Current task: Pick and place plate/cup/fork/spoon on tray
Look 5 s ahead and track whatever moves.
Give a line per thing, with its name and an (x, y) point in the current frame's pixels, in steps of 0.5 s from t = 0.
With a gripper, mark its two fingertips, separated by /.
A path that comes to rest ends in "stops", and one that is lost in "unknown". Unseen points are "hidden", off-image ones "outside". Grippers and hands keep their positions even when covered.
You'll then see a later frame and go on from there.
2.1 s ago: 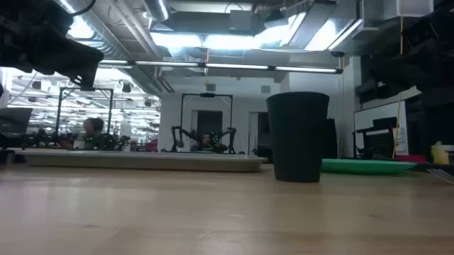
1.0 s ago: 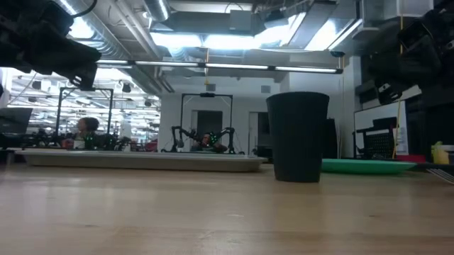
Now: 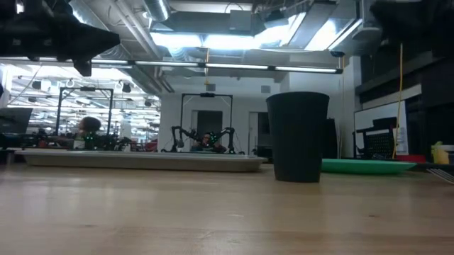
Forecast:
green plate: (362, 166) (362, 166) (362, 166) (362, 166) (362, 166) (362, 166) (362, 166) (362, 166) (362, 166) (361, 166) (351, 166)
robot's left gripper: (121, 39)/(120, 38) (121, 51)/(121, 50) (120, 52)/(121, 52) (120, 52)/(121, 52) (120, 53)/(121, 52) stops
robot's right gripper: (376, 0)/(372, 4) outside (325, 24)/(323, 26) (311, 60)/(312, 61) (323, 48)/(321, 63) outside (343, 75)/(342, 73) (357, 126)/(354, 122) (377, 166)/(372, 158) (382, 174)/(377, 165) (368, 173)/(367, 165)

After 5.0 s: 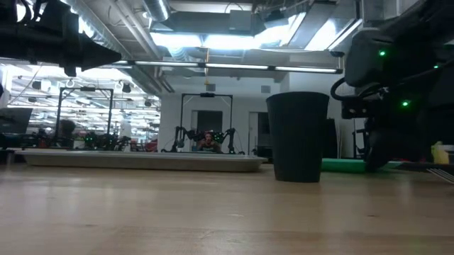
green plate: (351, 166) (354, 152) (280, 86) (206, 93) (171, 134) (173, 139) (175, 144) (176, 151) (177, 157) stops
robot's right gripper: (368, 173)/(367, 165) (345, 155)/(345, 155) (262, 41)/(262, 41) (195, 72)/(195, 72) (166, 126)/(166, 126) (175, 141)/(176, 140) (178, 141)/(179, 140) (174, 139)/(176, 138) (163, 133)/(165, 131) (176, 111)/(177, 110) (213, 79)/(215, 79)

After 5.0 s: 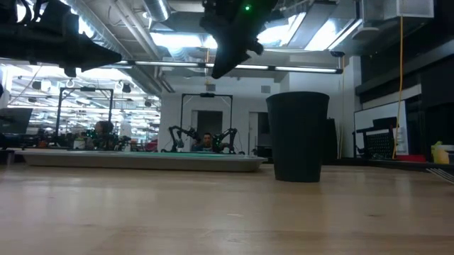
black cup: (298, 136) (298, 136) (298, 136) (298, 136) (298, 136) (298, 136) (298, 136) (291, 136) (262, 135) (223, 132) (215, 132)
robot's left gripper: (121, 57)/(121, 56) (121, 55)/(122, 54) (122, 39)/(121, 38) (121, 32)/(121, 31) (119, 18)/(119, 17) (145, 4)/(145, 3) (158, 14)/(158, 12) (164, 22)/(164, 21) (164, 23)/(163, 22) (162, 29)/(162, 28) (161, 32)/(161, 31)
robot's right gripper: (213, 79)/(215, 79) (223, 29)/(225, 36) (319, 46)/(322, 48) (341, 51)/(345, 52) (400, 107)/(404, 106) (363, 103)/(368, 102) (368, 121)/(372, 119) (339, 141)/(343, 140) (269, 118)/(273, 120) (244, 112)/(248, 114) (270, 131)/(274, 134)

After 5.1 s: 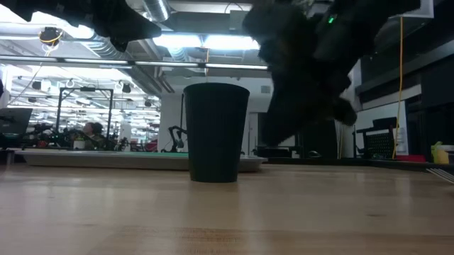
black cup: (215, 132) (204, 132) (189, 132) (189, 132) (178, 132) (168, 131) (164, 131) stops
robot's left gripper: (161, 32)/(161, 31) (161, 33)/(161, 32) (161, 33)/(161, 32) (161, 34)/(161, 33) (160, 37)/(160, 36) (160, 37)/(160, 36) (164, 29)/(164, 29) (170, 24)/(170, 23) (172, 29)/(172, 28) (166, 46)/(167, 46) (173, 40)/(174, 39)
robot's right gripper: (262, 142)/(266, 145) (219, 158)/(224, 161) (220, 162)/(225, 166) (223, 148)/(228, 151) (192, 121)/(197, 124) (240, 87)/(242, 88) (272, 81)/(273, 80) (314, 117)/(316, 116) (318, 60)/(318, 62) (326, 29)/(326, 30) (342, 10)/(339, 13)

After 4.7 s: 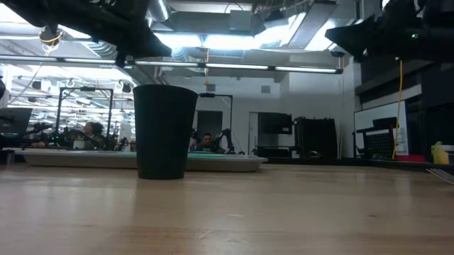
black cup: (164, 131) (164, 131) (164, 131) (164, 131) (164, 131) (164, 131) (164, 131) (164, 131) (164, 131) (163, 131) (153, 130)
robot's left gripper: (171, 52)/(171, 51) (173, 37)/(173, 34) (180, 15)/(179, 12) (185, 12)/(184, 11) outside outside (189, 14)/(188, 11) (182, 48)/(178, 46) (180, 91)/(178, 89) (179, 98)/(177, 97) (170, 127)/(168, 126)
robot's right gripper: (325, 31)/(325, 33) (343, 9)/(339, 12) (341, 19)/(338, 23) (338, 31)/(335, 35) (339, 37)/(336, 41) (339, 38)/(336, 42) (339, 39)/(336, 44) (340, 51)/(337, 55) (340, 54)/(338, 58) (344, 53)/(341, 57) (345, 58)/(342, 63)

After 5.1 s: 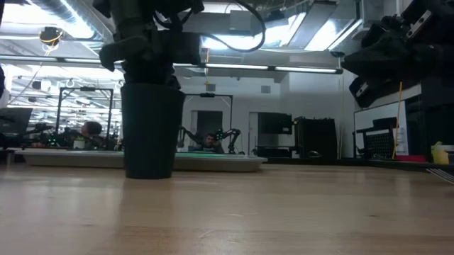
black cup: (151, 130) (157, 69) (136, 103) (127, 118) (122, 128) (116, 137) stops
robot's left gripper: (169, 127)/(168, 127) (166, 71)/(166, 71) (128, 94)/(128, 94) (116, 125)/(116, 125) (114, 129)/(115, 129) (108, 127)/(109, 128) (109, 128)/(111, 128) (111, 128)/(112, 128) (110, 128)/(113, 129) (110, 127)/(113, 129) (118, 103)/(121, 103)

